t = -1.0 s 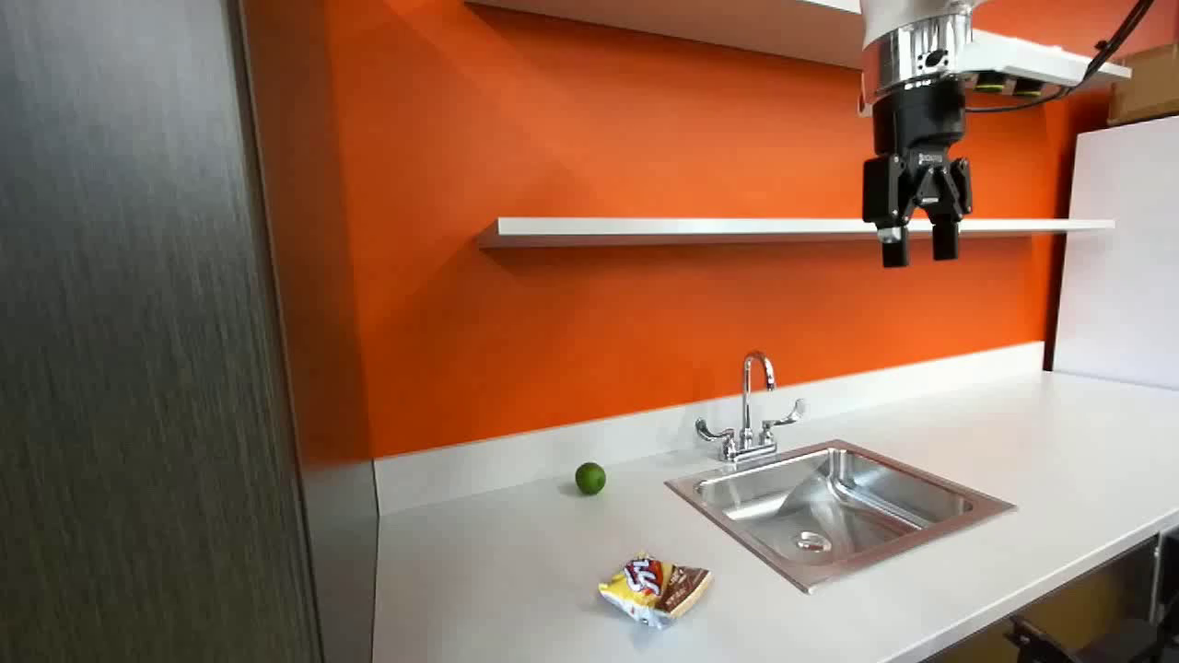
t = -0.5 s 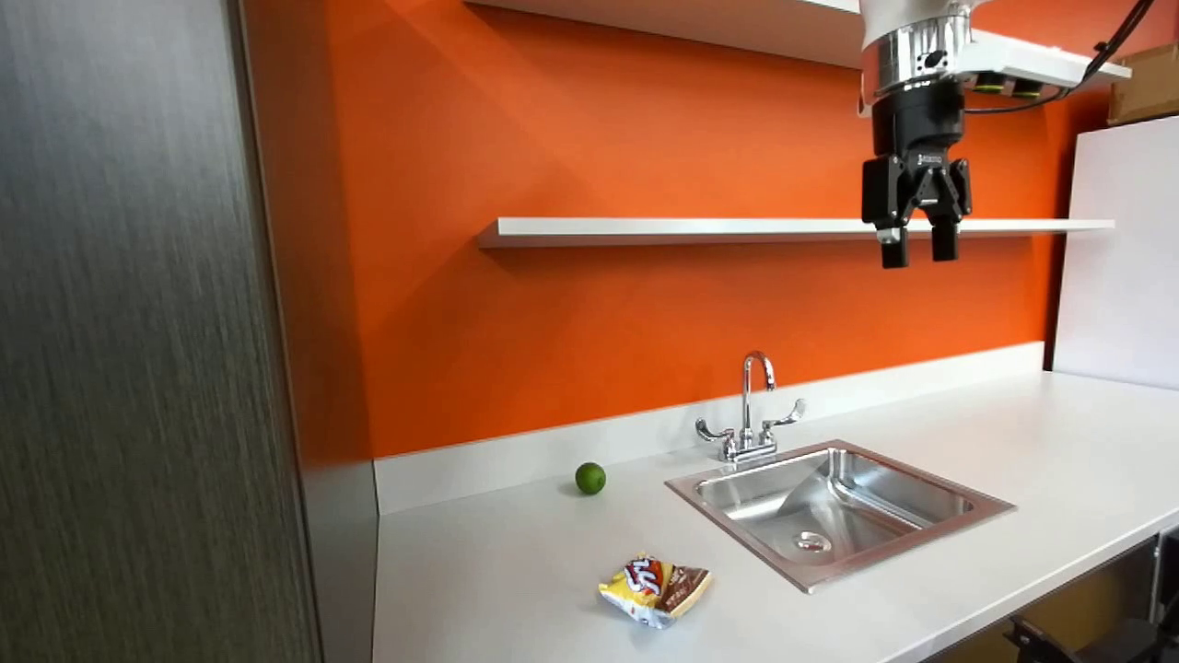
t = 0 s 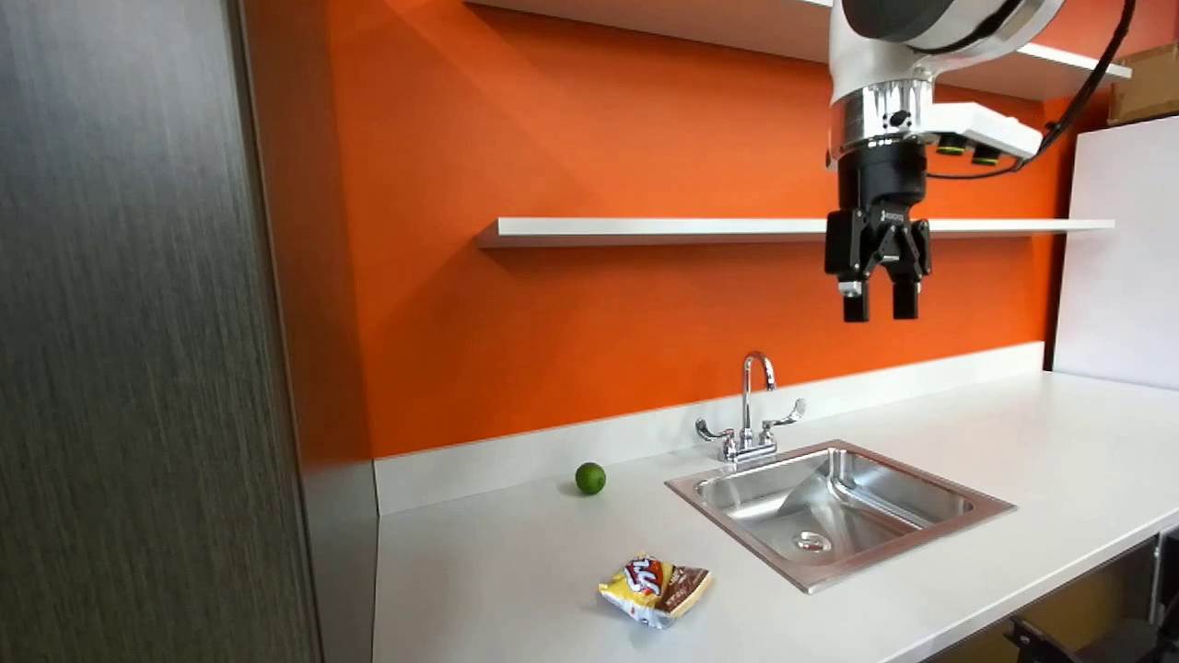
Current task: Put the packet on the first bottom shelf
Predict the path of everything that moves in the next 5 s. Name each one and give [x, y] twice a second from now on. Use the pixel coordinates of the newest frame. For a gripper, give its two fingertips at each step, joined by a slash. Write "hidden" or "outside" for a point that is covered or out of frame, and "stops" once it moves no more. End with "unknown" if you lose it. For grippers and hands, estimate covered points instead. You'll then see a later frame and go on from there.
gripper: [902, 317]/[861, 321] [849, 379]/[813, 391] [795, 436]/[761, 459] [763, 475]/[727, 502] [730, 498]/[695, 528] [705, 519]/[670, 552] [690, 531]/[655, 563] [690, 540]/[653, 571] [690, 549]/[654, 580] [686, 558]/[659, 582] [678, 573]/[672, 578]

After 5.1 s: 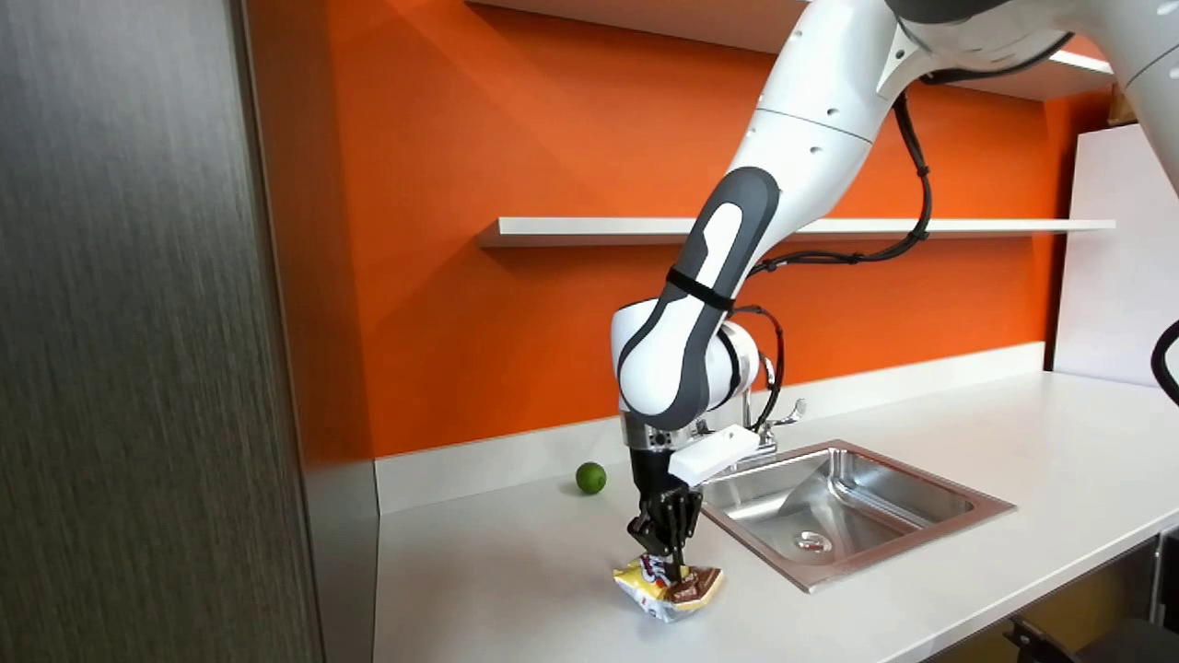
yellow and brown candy packet: [667, 586] [669, 580] [665, 529] [675, 450] [669, 317] [640, 253] [612, 189] [592, 174] [583, 188] [580, 203] [580, 204]
gripper: [676, 574]/[674, 576] [676, 569]/[676, 570] [673, 517]/[672, 517] [687, 448]/[687, 448] [680, 311]/[680, 311] [643, 188]/[643, 188] [614, 153]/[613, 153] [597, 169]/[597, 169] [586, 184]/[586, 184] [587, 192]/[576, 193] [603, 174]/[563, 175]

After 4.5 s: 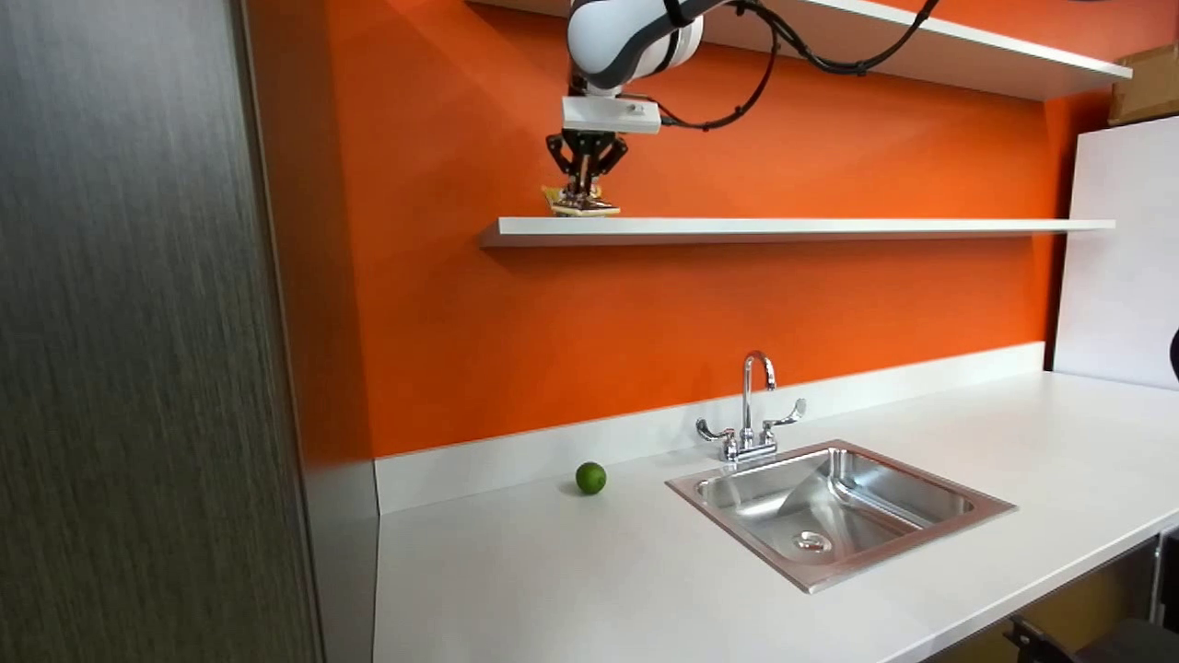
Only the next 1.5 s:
gripper: [586, 192]/[577, 193] [601, 176]/[563, 177] [646, 138]/[591, 143] [707, 156]/[648, 160]

